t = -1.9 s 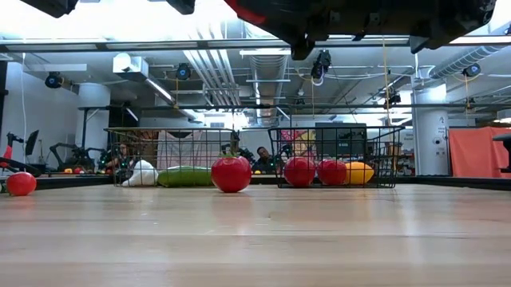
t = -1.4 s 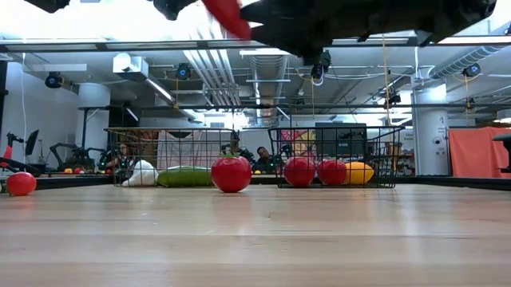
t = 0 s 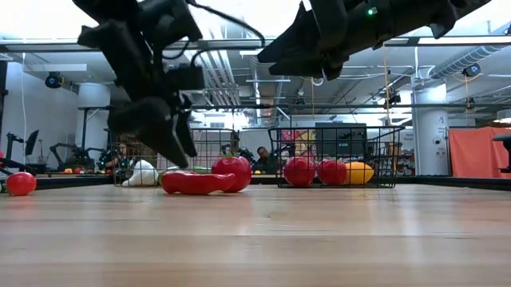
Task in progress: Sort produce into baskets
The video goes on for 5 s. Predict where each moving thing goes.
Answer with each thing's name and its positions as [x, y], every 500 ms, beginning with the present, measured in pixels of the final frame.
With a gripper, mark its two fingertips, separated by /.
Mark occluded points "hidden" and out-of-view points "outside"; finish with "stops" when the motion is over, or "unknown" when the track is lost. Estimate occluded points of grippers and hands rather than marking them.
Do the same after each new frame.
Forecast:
red chili pepper: [198, 183] [198, 183] [192, 172] [184, 77] [184, 97] [184, 118] [183, 141] [176, 153] [169, 164] stops
robot's left gripper: [194, 155]/[186, 165] [191, 182]/[183, 195] [185, 173]/[181, 178] [178, 84]/[174, 85] [176, 62]/[174, 63] [178, 122]/[176, 123] [178, 140]/[177, 141] [176, 123]/[178, 123] [171, 85]/[173, 78] [129, 68]/[132, 57] [70, 88]/[74, 86]
robot's right gripper: [260, 60]/[270, 71] [261, 63]/[271, 74] [261, 64]/[271, 75] [263, 70]/[274, 82] [263, 69]/[274, 82] [263, 71]/[274, 83] [264, 74]/[275, 86] stops

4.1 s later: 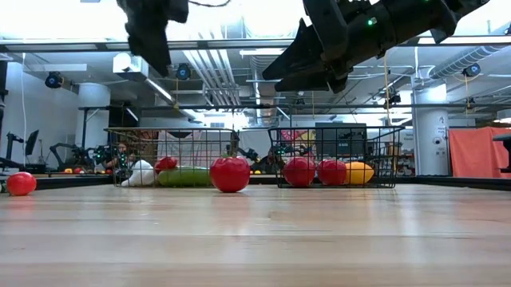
robot's left gripper: [166, 77]/[168, 69] [118, 70]/[121, 60] [56, 96]/[59, 97] [16, 149]/[14, 154] outside outside outside outside outside outside outside

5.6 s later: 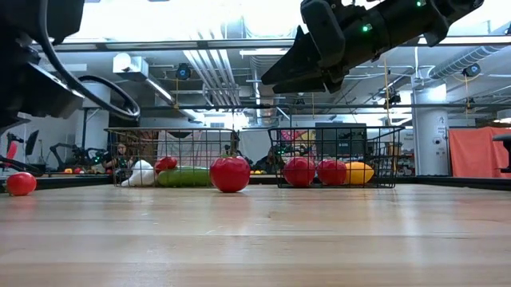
small beige mushroom: hidden hidden hidden hidden hidden hidden hidden [167, 109] [177, 105] [180, 122] [181, 136]
robot's left gripper: outside outside outside outside outside outside [71, 159]/[61, 164] [181, 104]/[178, 107] [189, 95]/[191, 95] [181, 126]/[184, 126] [182, 135]/[186, 135]
robot's right gripper: [264, 81]/[274, 90] [264, 82]/[274, 91] [263, 84]/[274, 93] [263, 85]/[274, 93] [263, 85]/[274, 93] [263, 87]/[274, 94] [264, 90]/[275, 96] [265, 92]/[275, 97] [264, 92]/[275, 98] [264, 91]/[276, 99] [261, 88]/[275, 99]

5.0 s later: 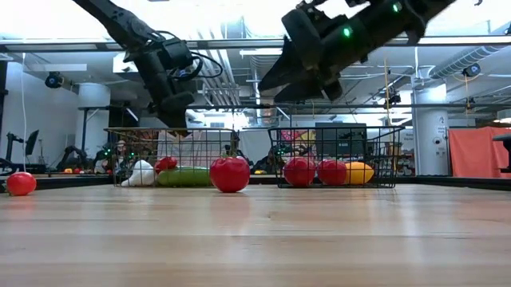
red apple: [230, 175] [230, 175] [230, 175] [230, 175] [230, 175] [228, 173] [224, 170] [220, 167] [241, 115] [277, 87] [330, 112]
robot's left gripper: [182, 135]/[186, 135] [178, 134]/[183, 134] [178, 109]/[181, 106] [169, 82]/[172, 76] [168, 80]/[172, 76] [170, 80]/[174, 75] [174, 79]/[178, 74] [177, 87]/[181, 84] [177, 86]/[181, 81] [177, 81]/[180, 74] [178, 78]/[181, 70]
robot's right gripper: [261, 88]/[275, 99] [260, 70]/[278, 85] [248, 79]/[260, 85] [221, 128]/[236, 125] [218, 147]/[238, 141] [216, 157]/[237, 151] [218, 176]/[239, 168] [216, 174]/[235, 167] [221, 115]/[238, 121] [279, 77]/[296, 86] [340, 118]/[360, 120]

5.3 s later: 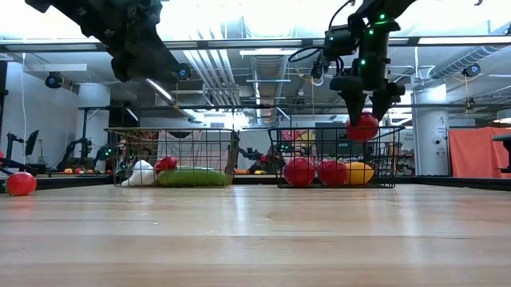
red apple: [362, 127] [365, 159] [354, 170] stops
small red tomato: [21, 184] [21, 184] [21, 184] [21, 184] [21, 184] [21, 184] [24, 183] [28, 183] [31, 182] [91, 150] [150, 119]
robot's left gripper: [176, 80]/[179, 71] [104, 117]/[104, 102] [64, 141]/[69, 135] [23, 160]/[28, 165] [24, 168]/[33, 180] [11, 178]/[23, 195] [9, 180]/[21, 197] [12, 181]/[23, 196] [22, 184]/[28, 192] [121, 125]/[124, 128] [195, 60]/[197, 59]
robot's right gripper: [355, 125]/[374, 125] [353, 133]/[372, 133] [345, 128]/[366, 128] [326, 115]/[345, 119] [324, 114]/[342, 118] [322, 112]/[339, 116] [321, 112]/[337, 116] [321, 111]/[336, 115] [321, 111]/[336, 115] [321, 111]/[336, 115] [318, 88]/[333, 98]

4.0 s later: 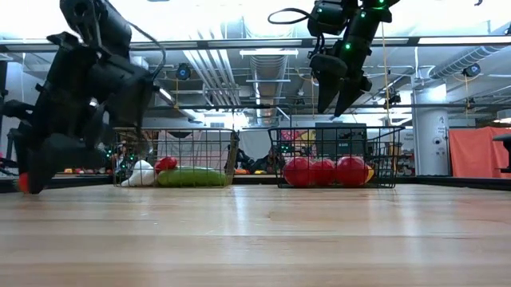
small red tomato: [31, 182] [91, 150] [150, 119] [198, 99] [196, 124] [196, 150] [214, 171] [218, 175] stops
robot's left gripper: [22, 184]/[28, 192] [121, 125]/[124, 128] [195, 60]/[197, 59] [199, 107]/[203, 105] [190, 146]/[195, 146] [193, 148]/[199, 148] [189, 143]/[197, 144] [186, 88]/[193, 86] [87, 67]/[90, 64] outside outside
robot's right gripper: [321, 111]/[336, 115] [321, 111]/[336, 115] [318, 88]/[333, 98] [319, 71]/[333, 84] [318, 76]/[333, 89] [318, 76]/[332, 89] [318, 78]/[332, 90] [310, 79]/[324, 91] [304, 77]/[319, 90] [298, 75]/[312, 89] [300, 81]/[314, 93]

